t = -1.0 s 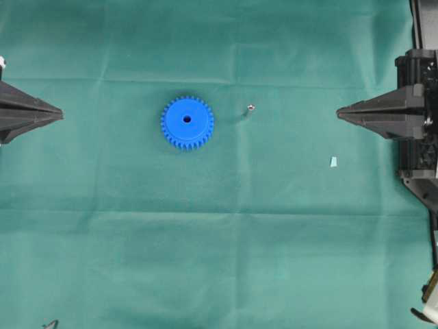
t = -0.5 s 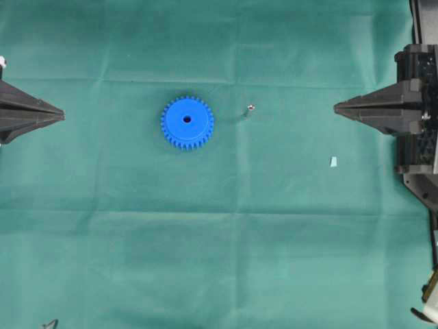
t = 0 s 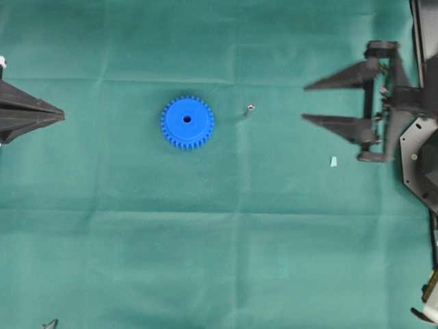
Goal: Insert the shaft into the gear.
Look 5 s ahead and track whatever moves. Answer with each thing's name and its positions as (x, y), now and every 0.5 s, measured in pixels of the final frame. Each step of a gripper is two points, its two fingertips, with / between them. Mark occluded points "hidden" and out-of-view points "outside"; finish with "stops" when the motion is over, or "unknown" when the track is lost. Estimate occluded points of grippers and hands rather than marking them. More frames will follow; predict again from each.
small metal shaft: (250, 110) (250, 110) (250, 110) (249, 110) (249, 109) (252, 101) (240, 101) (207, 105) (186, 108) (187, 115) (187, 116)
robot's right gripper: (312, 122)/(314, 84) (262, 123)/(270, 84) (252, 119)/(262, 85) (250, 120)/(259, 90) (253, 114)/(255, 107) (259, 107)/(261, 99) (253, 104)/(255, 97) (204, 112)/(205, 105) (191, 114)/(192, 106) (192, 121)/(194, 114) (192, 123)/(194, 116)

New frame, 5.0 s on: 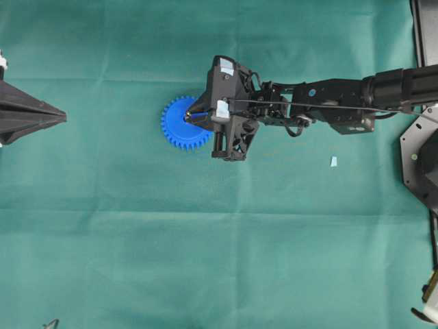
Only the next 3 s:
robot's right gripper: (192, 123)/(194, 116) (192, 124)/(193, 117) (192, 125)/(193, 117) (188, 138)/(197, 102) (190, 127)/(198, 85) (218, 122)/(226, 78) (292, 122)/(297, 75)

